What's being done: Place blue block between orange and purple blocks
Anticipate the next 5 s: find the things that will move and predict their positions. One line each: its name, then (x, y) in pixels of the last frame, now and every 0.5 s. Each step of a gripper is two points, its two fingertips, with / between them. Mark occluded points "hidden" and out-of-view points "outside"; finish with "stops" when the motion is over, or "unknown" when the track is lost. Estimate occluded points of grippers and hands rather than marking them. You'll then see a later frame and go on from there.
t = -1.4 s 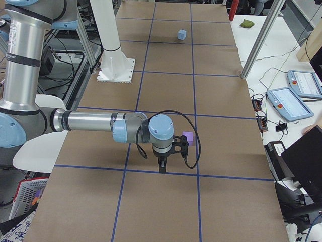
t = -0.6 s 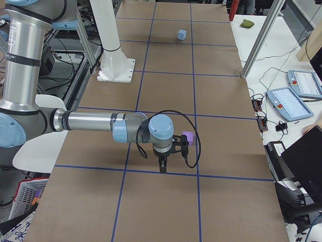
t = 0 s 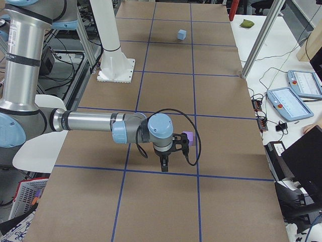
light blue block: (182, 35) (182, 35) (182, 35) (182, 35) (182, 35) (182, 36) (181, 45) (179, 57) (178, 67) (177, 69) (176, 71)
robot's left gripper: outside (183, 3)/(179, 5) (183, 15)/(180, 18) (184, 26)/(180, 30) (183, 30)/(179, 35) (182, 34)/(179, 37) (183, 40)/(182, 43) (179, 57)/(179, 60) (174, 68)/(174, 72) (177, 62)/(176, 69) (188, 36)/(185, 42)
robot's right gripper: (164, 149)/(165, 167) (164, 149)/(165, 167) (164, 149)/(165, 167) (164, 149)/(165, 167) (164, 149)/(165, 167) (164, 149)/(165, 167) (164, 149)/(165, 167) (164, 149)/(165, 167) (164, 149)/(165, 167) (165, 145)/(167, 163) (173, 122)/(175, 139)

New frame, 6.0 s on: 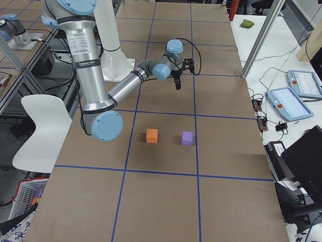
light blue block: hidden (176, 71) (176, 71) (176, 71) (176, 71) (177, 73) (179, 78) (179, 92) (177, 111) (174, 130) (173, 137)
robot's right gripper: (174, 72)/(176, 82) (170, 61)/(172, 69) (173, 63)/(175, 70) (174, 65)/(175, 72) (174, 67)/(175, 74) (175, 68)/(175, 73) (178, 73)/(179, 78) (177, 88)/(178, 94) (175, 110)/(175, 117) (174, 126)/(173, 134) (172, 132)/(171, 139)

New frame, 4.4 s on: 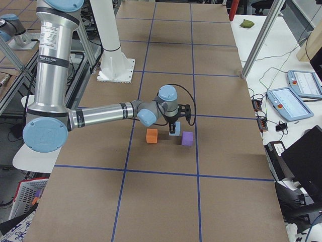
light blue block: (175, 129) (173, 136) hidden hidden hidden hidden hidden hidden hidden hidden hidden
robot's right gripper: (173, 125)/(173, 133) (172, 131)/(172, 139) (170, 132)/(169, 143) (170, 127)/(170, 140) (171, 142)/(174, 157) (166, 152)/(169, 169) stops

